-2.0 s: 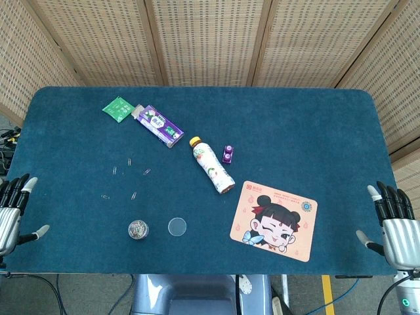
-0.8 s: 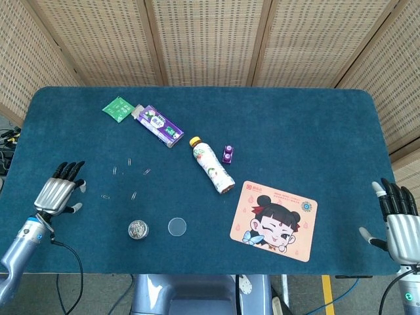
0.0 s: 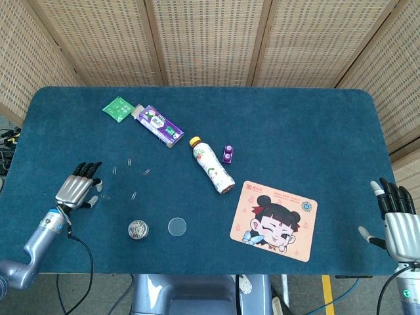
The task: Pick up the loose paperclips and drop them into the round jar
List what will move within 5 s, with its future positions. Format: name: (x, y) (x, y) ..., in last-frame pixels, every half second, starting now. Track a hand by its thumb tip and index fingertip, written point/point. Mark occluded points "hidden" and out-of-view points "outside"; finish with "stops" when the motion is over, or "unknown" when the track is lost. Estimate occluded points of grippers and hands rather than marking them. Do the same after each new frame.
silver paperclip: (106, 197) (106, 197) (106, 197) (106, 197) (106, 196) (109, 198) (125, 222) (131, 228) (136, 230) stops
left robot hand: (96, 198)/(100, 191) (104, 199)/(106, 193) (105, 199)/(107, 194) (105, 199)/(107, 195) (105, 197)/(106, 195) (109, 199)/(109, 196) (124, 222)/(126, 220) (130, 229)/(132, 226) (133, 233)/(146, 213) (117, 209)/(125, 188) (94, 179)/(97, 163)
right robot hand: (360, 228)/(372, 182) (360, 228)/(373, 182) (361, 227)/(375, 182) (361, 227)/(375, 182) (361, 227)/(375, 182) (361, 227)/(375, 182) (362, 228)/(377, 182) (363, 228)/(377, 182) (363, 228)/(377, 182) (363, 228)/(377, 182) (366, 224)/(382, 179)

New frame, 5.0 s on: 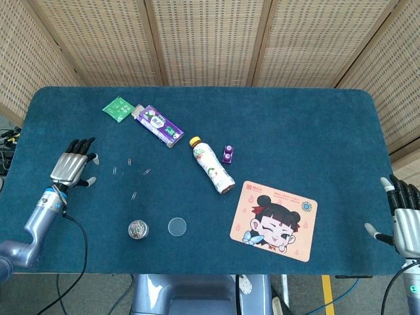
left robot hand: (94, 179)/(97, 163) (98, 168)/(106, 163) (102, 168)/(109, 163) (108, 171)/(115, 166) (112, 173)/(120, 169) (106, 169)/(113, 165) (105, 171)/(112, 167) (108, 173)/(117, 171) (108, 176)/(111, 164) (109, 176)/(111, 167) (112, 175)/(114, 168)

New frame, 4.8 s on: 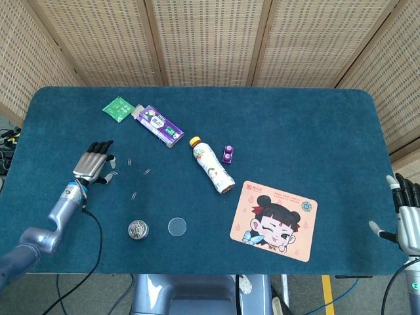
silver paperclip: (114, 173) (114, 173) (114, 173) (114, 173) (115, 174) (128, 196) (135, 216) (135, 226) (138, 230) stops
left robot hand: (112, 175)/(114, 167) (112, 175)/(114, 170) (113, 176)/(114, 171) (113, 175)/(114, 172) (114, 175)/(115, 173) (126, 197)/(128, 195) (133, 216)/(135, 214) (133, 227)/(136, 225) (134, 234)/(144, 222) (121, 226)/(135, 197) (70, 220)/(60, 171)

